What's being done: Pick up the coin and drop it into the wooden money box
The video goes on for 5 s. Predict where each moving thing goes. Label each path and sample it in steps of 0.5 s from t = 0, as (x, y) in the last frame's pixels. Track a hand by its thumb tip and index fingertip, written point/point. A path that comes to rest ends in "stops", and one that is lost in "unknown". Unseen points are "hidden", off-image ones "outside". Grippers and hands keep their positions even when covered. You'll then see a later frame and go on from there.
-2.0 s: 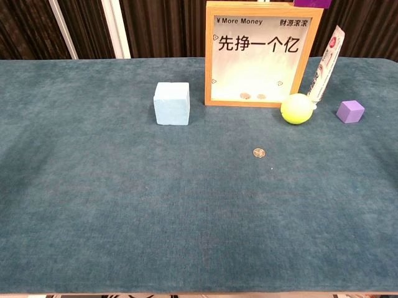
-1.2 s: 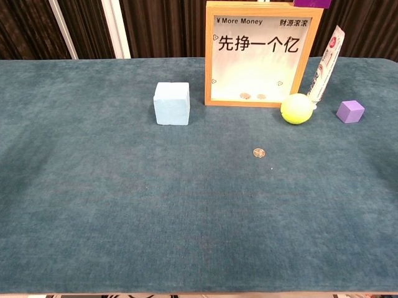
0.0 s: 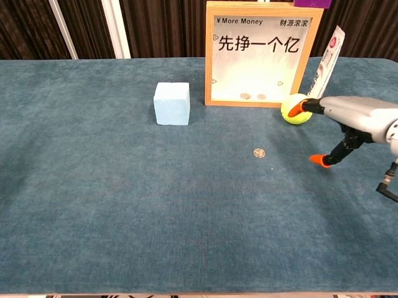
small metal coin: (259, 153) (259, 153) (259, 153) (259, 153) (259, 153) (259, 153) (261, 152) (265, 157) (266, 155) (268, 145) (314, 49)
robot hand with orange fingertips: (310, 158)/(289, 115) (295, 165)/(277, 134) (275, 166)/(260, 138) (266, 164)/(255, 144) (262, 160)/(254, 146) (262, 162)/(255, 148) (263, 162)/(256, 150) (262, 162)/(261, 157) (262, 157)/(264, 154) (264, 148)/(265, 144) (310, 53)/(312, 46)

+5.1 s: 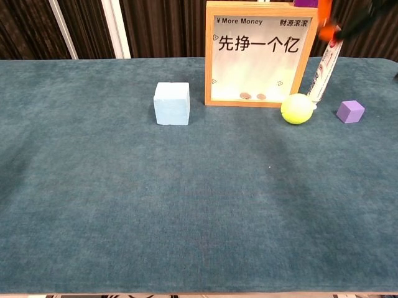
small metal coin: (326, 25) hidden hidden hidden hidden hidden hidden hidden (266, 2) stops
robot hand with orange fingertips: (322, 30)/(323, 22) outside outside outside outside outside outside outside (266, 1)/(266, 0) stops

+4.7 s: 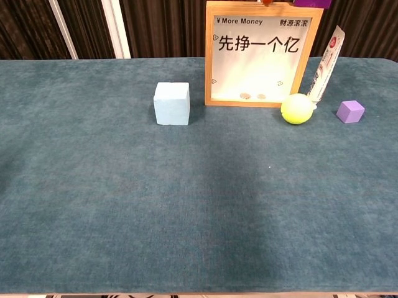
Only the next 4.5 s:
small metal coin: (266, 3) (266, 3) (267, 3) (268, 3) (267, 3) (266, 73) (271, 88) (274, 97) stops

